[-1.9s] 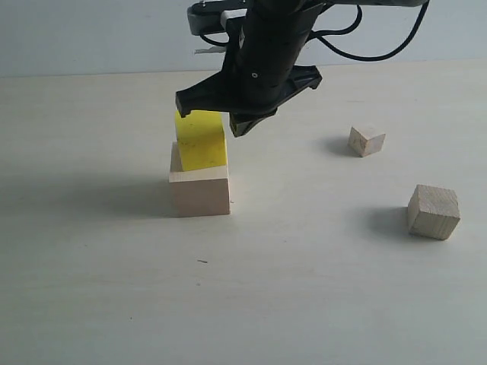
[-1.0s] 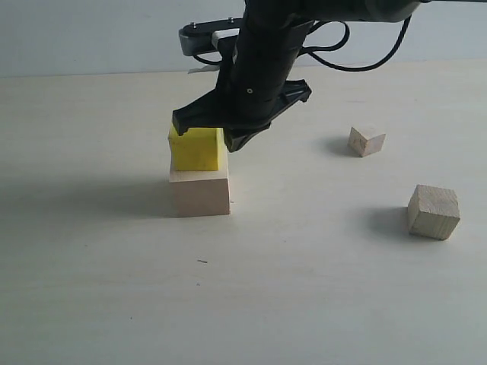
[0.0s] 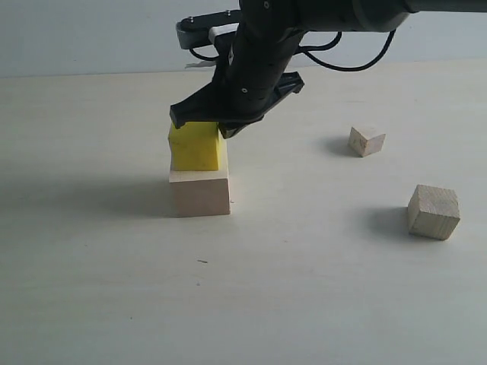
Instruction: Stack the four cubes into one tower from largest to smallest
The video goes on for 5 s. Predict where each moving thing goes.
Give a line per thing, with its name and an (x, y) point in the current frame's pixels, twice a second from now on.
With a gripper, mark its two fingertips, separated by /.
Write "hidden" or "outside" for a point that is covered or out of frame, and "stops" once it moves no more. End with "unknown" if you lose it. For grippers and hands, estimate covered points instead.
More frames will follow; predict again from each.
medium wooden cube: (433, 212) (433, 212) (433, 212) (433, 212) (433, 212) (433, 212) (433, 212) (433, 212) (433, 212) (433, 212) (431, 200)
robot's left gripper: outside outside outside outside outside outside outside outside/(0, 145) stops
robot's right gripper: (227, 131)/(227, 131) (227, 128)/(227, 128) (301, 90)/(302, 90) (399, 65)/(400, 65) (452, 124)/(452, 124) (453, 147)/outside (421, 179)/(485, 184) (431, 171)/outside (420, 171)/(479, 181) (415, 182)/(472, 192) (407, 198)/(462, 207)

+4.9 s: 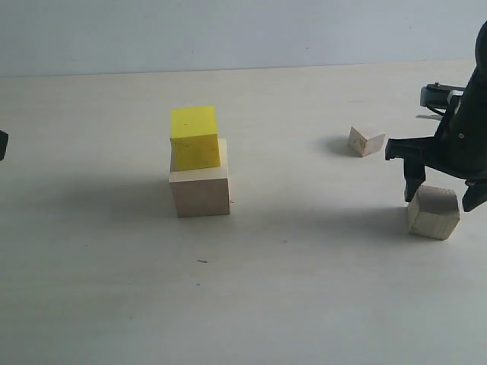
medium wooden cube: (433, 212) (422, 150) (412, 88) (356, 61) (292, 47) (247, 58) (224, 74) (218, 81) (211, 85) (201, 88) (192, 81)
robot's left gripper: outside/(1, 146) outside/(1, 146) outside/(1, 146) outside outside outside outside outside outside outside/(0, 153) outside/(8, 142)
robot's right gripper: (408, 195)/(463, 205) (412, 200)/(455, 206) (398, 109)/(441, 116) (321, 77)/(357, 73) (265, 24)/(304, 21) (214, 61)/(254, 57) (198, 65)/(240, 64) (193, 80)/(227, 67) (192, 75)/(225, 61) (179, 80)/(223, 79) (166, 56)/(211, 56)

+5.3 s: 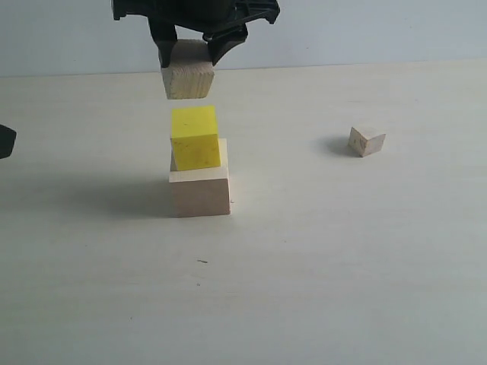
medium wooden cube: (187, 70) (187, 78) (187, 81) (196, 85) (188, 77) (181, 69) (182, 68) (188, 78) (189, 101) (184, 91) (191, 82)
robot's left gripper: outside/(8, 142) outside/(8, 142) outside/(6, 142) outside/(5, 143) outside/(6, 141) outside/(11, 131) outside/(17, 101) outside/(19, 97) outside/(19, 98) outside/(18, 103) outside/(18, 103)
robot's right gripper: (165, 61)/(210, 60) (166, 68)/(210, 67) (163, 70)/(207, 69) (184, 87)/(228, 81) (174, 45)/(223, 43) (164, 57)/(211, 54) (155, 36)/(204, 33) (165, 72)/(210, 67) (166, 94)/(209, 89) (162, 86)/(205, 82) (168, 77)/(212, 73)

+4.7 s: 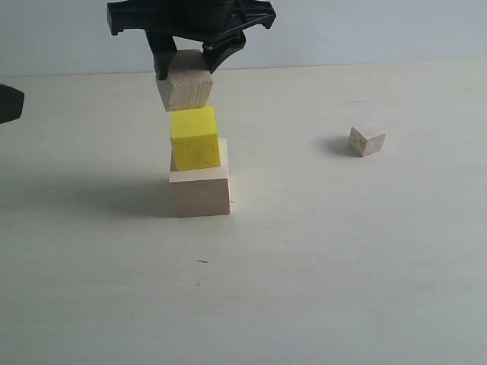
medium wooden cube: (184, 81) (196, 82) (196, 91) (195, 98) (194, 101) (194, 102) (194, 104) (192, 105) stops
robot's left gripper: outside/(18, 103) outside/(17, 103) outside/(17, 103) outside/(17, 103) outside/(17, 103) outside/(17, 105) outside/(14, 110) outside/(14, 112) outside/(14, 112) (7, 106)/(20, 111) (81, 114)/(81, 114)
robot's right gripper: (161, 73)/(206, 70) (173, 75)/(218, 70) (173, 90)/(216, 84) (173, 89)/(216, 84) (172, 95)/(215, 90) (171, 95)/(214, 91) (171, 95)/(219, 89) (163, 90)/(211, 87) (194, 46)/(211, 43) (292, 21)/(292, 20) (349, 44)/(350, 44)

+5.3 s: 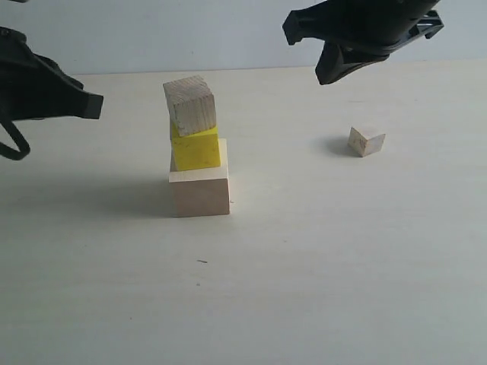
robot's left gripper: (75, 92)/(76, 92) (87, 72)/(87, 72) (102, 57)/(102, 57) (130, 72)/(130, 73) (124, 91)/(125, 91) (125, 90)/(125, 90) (127, 87)/(127, 88) (148, 95)/(148, 96) (156, 109)/(157, 110) (158, 105)/(158, 106) (158, 105)/(158, 105)
robot's right gripper: (320, 77)/(321, 77) (273, 58)/(273, 58) (242, 91)/(242, 91) (234, 100)/(234, 100) (232, 103)/(232, 103) (232, 103)/(232, 103) (235, 105)/(235, 105) (235, 126)/(236, 126) (231, 125)/(232, 125) (227, 112)/(227, 112) (214, 104)/(214, 104)

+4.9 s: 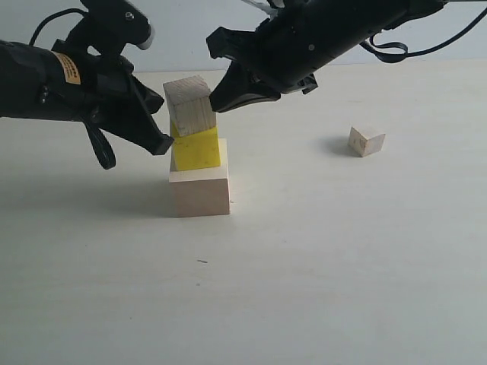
robot's left gripper: (158, 105)/(158, 105) (158, 105)/(158, 106) (158, 105)/(158, 105) (158, 103)/(159, 104) (160, 99)/(160, 100) (164, 99)/(164, 100) (128, 55)/(128, 56) (72, 74)/(72, 75) (38, 67)/(39, 68) (35, 81)/(36, 81) (35, 82)/(36, 82)
robot's right gripper: (215, 104)/(215, 104) (225, 105)/(225, 105) (224, 107)/(224, 107) (219, 111)/(219, 111) (216, 114)/(217, 114) (217, 117)/(217, 117) (246, 96)/(246, 96) (373, 62)/(393, 59) (351, 123)/(389, 115) (345, 124)/(379, 114) (354, 135)/(385, 125)

